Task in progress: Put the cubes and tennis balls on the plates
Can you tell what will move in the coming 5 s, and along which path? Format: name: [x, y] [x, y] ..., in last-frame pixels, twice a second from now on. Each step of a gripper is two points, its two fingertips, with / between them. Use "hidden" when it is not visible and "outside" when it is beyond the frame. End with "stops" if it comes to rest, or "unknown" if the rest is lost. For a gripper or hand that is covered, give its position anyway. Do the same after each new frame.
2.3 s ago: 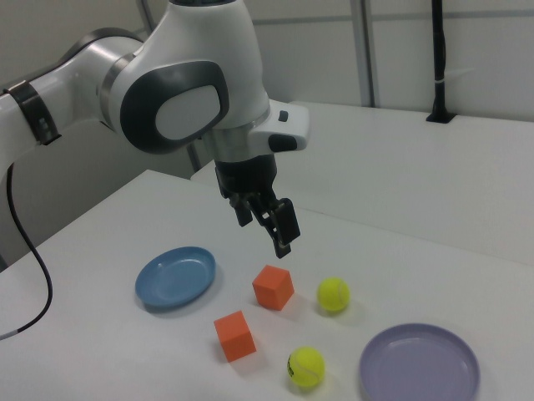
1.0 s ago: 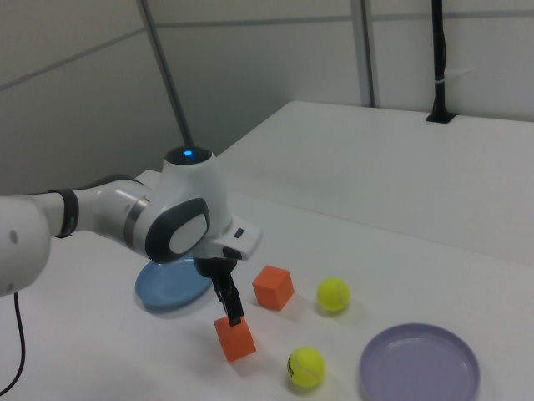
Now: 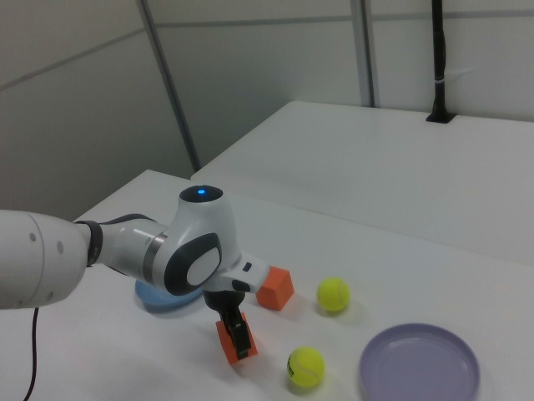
orange cube: [236, 338] [211, 309] [186, 279] [167, 259] [173, 273] stops
orange cube: [273, 287] [273, 287] [273, 287] [273, 287] [273, 287] [273, 287] [273, 287] [273, 287] [265, 281] [244, 263] [222, 246]
gripper: [244, 356]/[230, 327] [242, 354]/[230, 331] [224, 294]/[211, 277] [175, 270]/[159, 259] [184, 283]/[167, 272] [190, 247]/[166, 234] [270, 252]/[237, 244] [282, 268]/[247, 259] [287, 282]/[253, 272] [288, 299]/[256, 288] [269, 269]/[247, 261]

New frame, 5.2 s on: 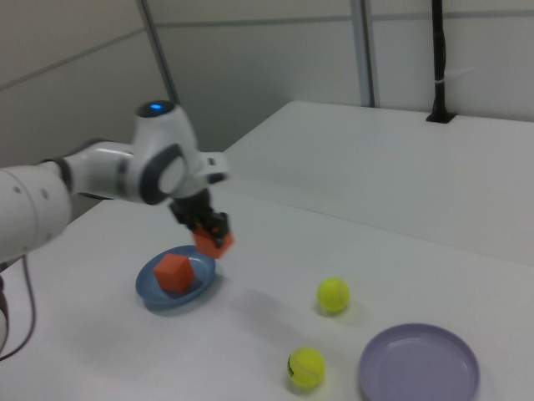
orange cube: [213, 238] [182, 250] [169, 255] [169, 255] [169, 255] [169, 255] [169, 255] [169, 255] hidden hidden hidden
gripper: [225, 246]/[204, 239] [176, 253]/[157, 248] [177, 263]/[158, 258] [177, 246]/[149, 240] [245, 233]/[219, 216] [288, 303]/[266, 276] [303, 346]/[282, 314] [308, 357]/[288, 324] [316, 381]/[295, 345] [321, 385]/[300, 352] [321, 377]/[306, 353]

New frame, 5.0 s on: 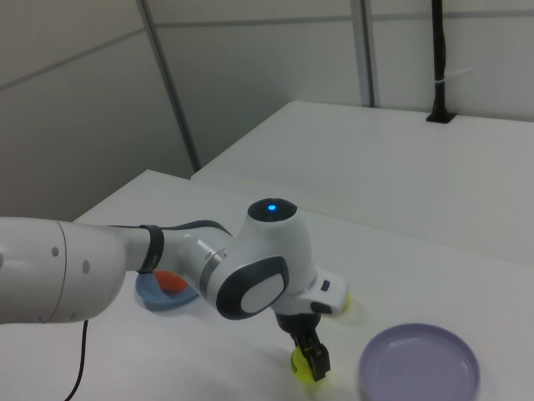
yellow tennis ball: [310, 363] [343, 363] [376, 363] [410, 363] [410, 362] [411, 362] [411, 362] [411, 362] [411, 362] [408, 362] [403, 363]
yellow tennis ball: [333, 295] [333, 295] [333, 295] [333, 295] [333, 295] [333, 295] [336, 294] [358, 286] [380, 278] [405, 298] [430, 330]
gripper: [320, 379]/[305, 354] [374, 352]/[355, 327] [419, 377]/[399, 352] [424, 367]/[392, 336] [377, 291]/[342, 268] [343, 299]/[310, 278] [343, 300]/[310, 280] [345, 306]/[318, 290] [368, 282]/[343, 265] [445, 331]/[417, 308] [460, 369]/[431, 344]

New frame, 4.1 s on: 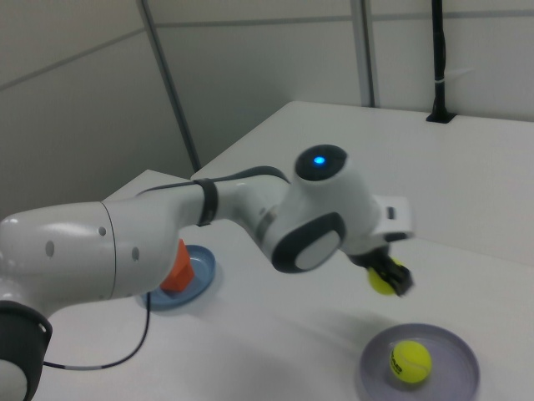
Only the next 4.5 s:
yellow tennis ball: [411, 362] [406, 362] [402, 363] [396, 363] stops
yellow tennis ball: [386, 276] [412, 307] [438, 339] [452, 354] stops
gripper: [395, 288]/[369, 270] [454, 344]/[425, 320] [460, 373]/[429, 348] [452, 343]/[410, 311] [325, 282]/[292, 255] [295, 266]/[265, 242] [291, 269]/[261, 244] stops

